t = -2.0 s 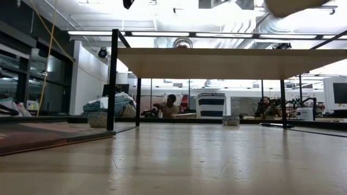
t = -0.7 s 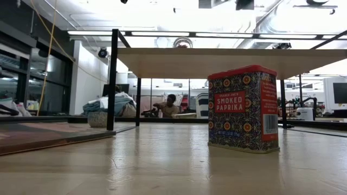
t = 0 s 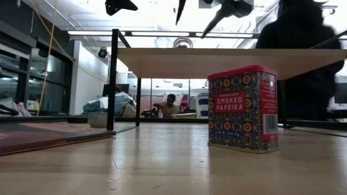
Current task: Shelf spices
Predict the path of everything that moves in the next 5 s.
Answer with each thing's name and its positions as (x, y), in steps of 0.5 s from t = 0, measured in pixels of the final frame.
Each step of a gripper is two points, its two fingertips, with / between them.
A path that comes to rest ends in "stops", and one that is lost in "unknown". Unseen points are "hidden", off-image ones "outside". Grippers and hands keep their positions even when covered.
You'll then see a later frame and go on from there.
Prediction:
glass spice jar with cork lid: (183, 46) (183, 46) (184, 28) (184, 10) hidden hidden hidden hidden hidden hidden (24, 84)
robot's left gripper: (136, 9)/outside (126, 23)/(127, 11) (119, 35)/(119, 25) (136, 22)/(137, 7) outside outside outside outside outside outside outside
robot's right gripper: (177, 26)/(201, 39) (172, 48)/(197, 58) (178, 53)/(194, 59) (183, 37)/(195, 43) outside outside outside outside outside outside outside

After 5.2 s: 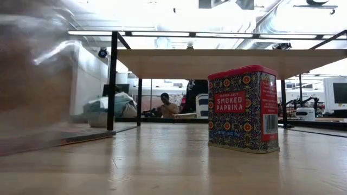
smoked paprika tin: (243, 109) (243, 109) (244, 109) (244, 109) (244, 109) (246, 109) (252, 111) (253, 111) hidden hidden hidden
glass spice jar with cork lid: (24, 84) (158, 132) (221, 132) (242, 133) (243, 133) (243, 133) (243, 133) (243, 133) (243, 133) (243, 134) hidden
robot's left gripper: outside outside (83, 14)/(81, 12) (97, 26)/outside (43, 59)/(9, 21) outside outside outside outside outside outside
robot's right gripper: outside (200, 33)/(205, 39) outside outside (190, 14)/(218, 64) (180, 67)/(214, 94) (194, 78)/(225, 100) (201, 82)/(236, 103) (211, 147)/(249, 158) (220, 161)/(246, 166) outside/(218, 30)

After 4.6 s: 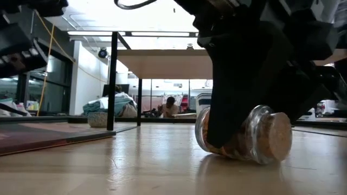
glass spice jar with cork lid: (243, 134) hidden hidden hidden hidden hidden hidden hidden (290, 56) (262, 55) (245, 54)
wooden shelf with black metal frame: (226, 73) (226, 73) (226, 73) (226, 73) (226, 73) (226, 73) (226, 73) (226, 73) (225, 73) (214, 79) (208, 83)
robot's left gripper: outside outside outside outside outside outside outside (92, 18)/(78, 10) (83, 26)/(72, 16) (75, 35)/(62, 26) (71, 31)/(57, 22)
robot's right gripper: (217, 152)/(243, 159) outside outside outside outside outside outside outside (275, 66)/(291, 71) (209, 69)/(222, 76) outside

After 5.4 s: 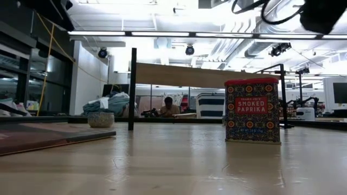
smoked paprika tin: (253, 111) (257, 111) (262, 111) (248, 111) stops
glass spice jar with cork lid: hidden hidden (345, 113) (337, 119) (339, 119) stops
wooden shelf with black metal frame: (208, 83) (208, 83) (208, 83) (208, 83) (208, 83) (208, 83) (208, 83) (208, 83) (190, 82) (160, 81) (153, 80)
small speckled ceramic bowl: (101, 120) (101, 120) (101, 120) (101, 120) (101, 120) (101, 120) (101, 120) (101, 120) (90, 119) (72, 119) (58, 119)
robot's left gripper: (74, 30)/(62, 22) (67, 27)/(53, 17) (56, 23)/(40, 9) (56, 22)/(40, 8) (67, 24)/(56, 11) (112, 12)/(112, 12) (126, 34)/(126, 34) (113, 66)/(113, 66) (110, 81)/(110, 81) (98, 76)/(98, 76) (82, 66)/(82, 66)
robot's right gripper: outside outside outside (346, 112)/outside (283, 57)/(284, 64) (270, 38)/(271, 38) (281, 64)/(281, 64) (268, 77)/(268, 77) (262, 74)/(262, 74) (248, 73)/(248, 73) (227, 80)/(227, 80)

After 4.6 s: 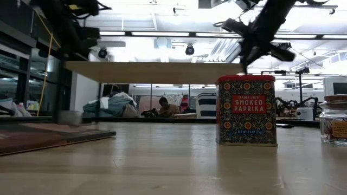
small speckled ceramic bowl: (68, 119) (56, 119) (43, 119) (38, 119) stops
robot's left gripper: (93, 73)/(93, 73) (82, 66)/(82, 66) (81, 64)/(81, 64) (74, 36)/(74, 36) (80, 20)/(80, 20) outside outside outside outside (191, 0)/outside (190, 2)/outside
robot's right gripper: (237, 74)/(237, 74) (230, 77)/(230, 77) (243, 65)/(243, 65) (251, 50)/(251, 50) (244, 14)/(244, 14) outside outside outside/(247, 5) outside/(247, 13) outside outside

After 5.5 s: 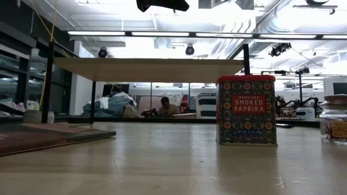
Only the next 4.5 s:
robot's left gripper: (185, 8)/outside (190, 2)/outside (195, 8)/outside (194, 7)/outside (194, 8)/outside (194, 8)/outside (194, 8)/outside outside outside outside
robot's right gripper: outside outside outside outside outside outside outside outside outside outside/(239, 2)

